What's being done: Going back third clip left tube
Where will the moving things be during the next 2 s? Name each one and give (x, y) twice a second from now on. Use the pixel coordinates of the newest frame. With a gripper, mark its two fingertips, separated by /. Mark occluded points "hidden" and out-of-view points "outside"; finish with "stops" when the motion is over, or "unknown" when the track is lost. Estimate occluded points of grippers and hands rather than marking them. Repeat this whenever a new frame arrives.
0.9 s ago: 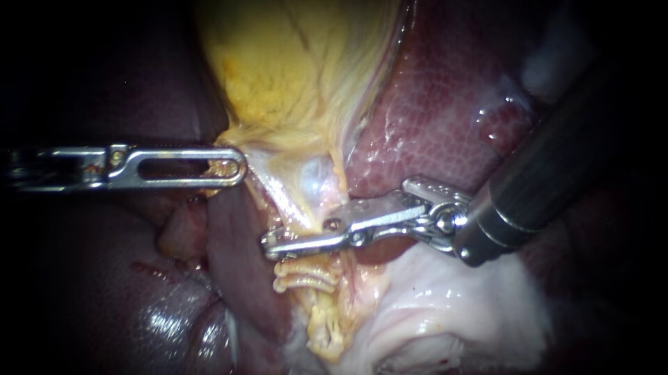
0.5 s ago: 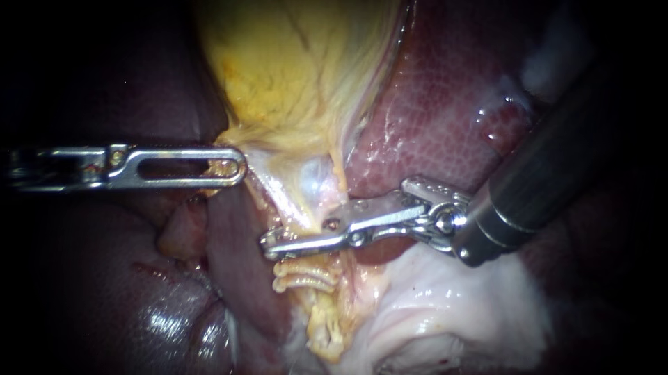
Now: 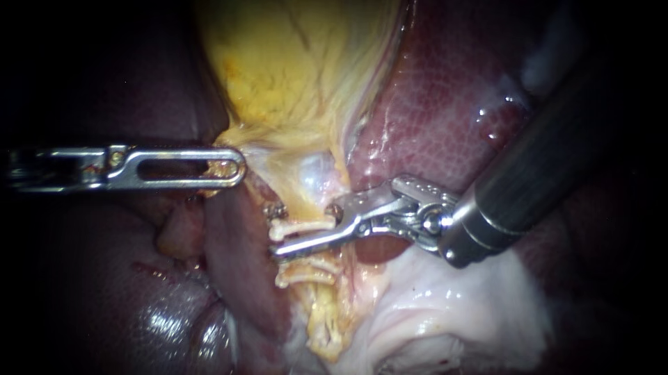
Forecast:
white surgical clip: (302, 229) (301, 230) (296, 233) (303, 236) (315, 241)
left gripper: (245, 168)/(240, 172) (244, 169)/(239, 173) (244, 169)/(239, 173) (256, 173)/(251, 177) (286, 183)/(280, 187)
right gripper: (273, 253)/(270, 211) (311, 255)/(327, 205) (384, 254)/(373, 199) (407, 250)/(394, 189) (414, 249)/(402, 187)

